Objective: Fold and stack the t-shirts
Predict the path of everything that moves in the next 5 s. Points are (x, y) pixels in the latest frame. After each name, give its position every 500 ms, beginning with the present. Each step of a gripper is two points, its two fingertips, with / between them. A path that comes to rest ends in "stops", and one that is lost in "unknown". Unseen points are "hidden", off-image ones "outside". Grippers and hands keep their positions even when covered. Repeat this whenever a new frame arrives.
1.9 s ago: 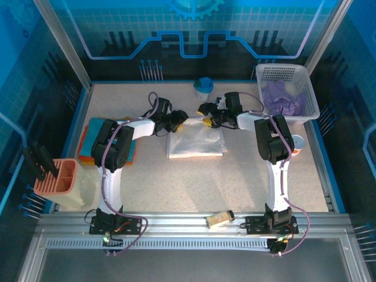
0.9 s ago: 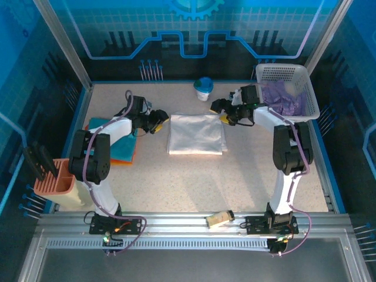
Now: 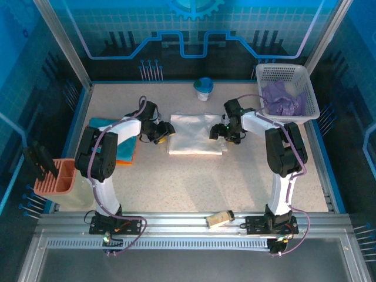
folded white t-shirt: (196, 135) (196, 134) (195, 133) (196, 133) (195, 133) (195, 133) (197, 133) (194, 134) (187, 136) (157, 131) (133, 130)
robot's left gripper: (166, 139)/(173, 134) (167, 136)/(175, 132) (171, 134)/(179, 129) (169, 135)/(177, 130) (171, 134)/(179, 129) (175, 133)/(178, 130) (179, 133)/(180, 132) (176, 134)/(177, 134) (170, 130)/(171, 129) (151, 120)/(152, 120) (127, 117)/(128, 117)
robot's right gripper: (213, 139)/(228, 142) (214, 138)/(223, 140) (215, 138)/(216, 138) (216, 137)/(217, 137) (215, 136)/(216, 137) (215, 136)/(215, 136) (216, 136)/(217, 137) (218, 130)/(225, 136) (223, 132)/(230, 139) (222, 133)/(229, 140) (221, 133)/(227, 140)

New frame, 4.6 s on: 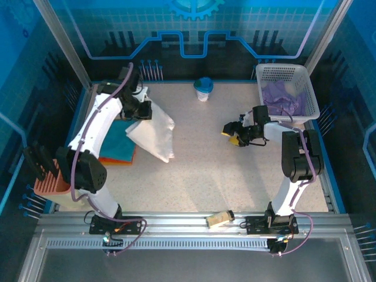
folded white t-shirt: (152, 130) (130, 130) (125, 131) (120, 131) (116, 132) (109, 136) (106, 137) stops
robot's left gripper: (148, 118)/(149, 118) (125, 118)/(127, 117) (115, 117)/(117, 118) (110, 117)/(112, 117) (100, 119)/(102, 119) (82, 124)/(86, 124) (81, 122)/(92, 122) (101, 122)/(123, 121) (116, 137)/(136, 135) (124, 136)/(144, 137) (121, 129)/(140, 129)
robot's right gripper: (222, 133)/(229, 140) (220, 133)/(227, 140) (218, 134)/(225, 141) (217, 135)/(224, 142) (217, 137)/(223, 144) (217, 139)/(223, 145) (217, 141)/(224, 147) (220, 129)/(233, 135) (244, 134)/(264, 136) (244, 135)/(265, 133) (247, 132)/(267, 131)

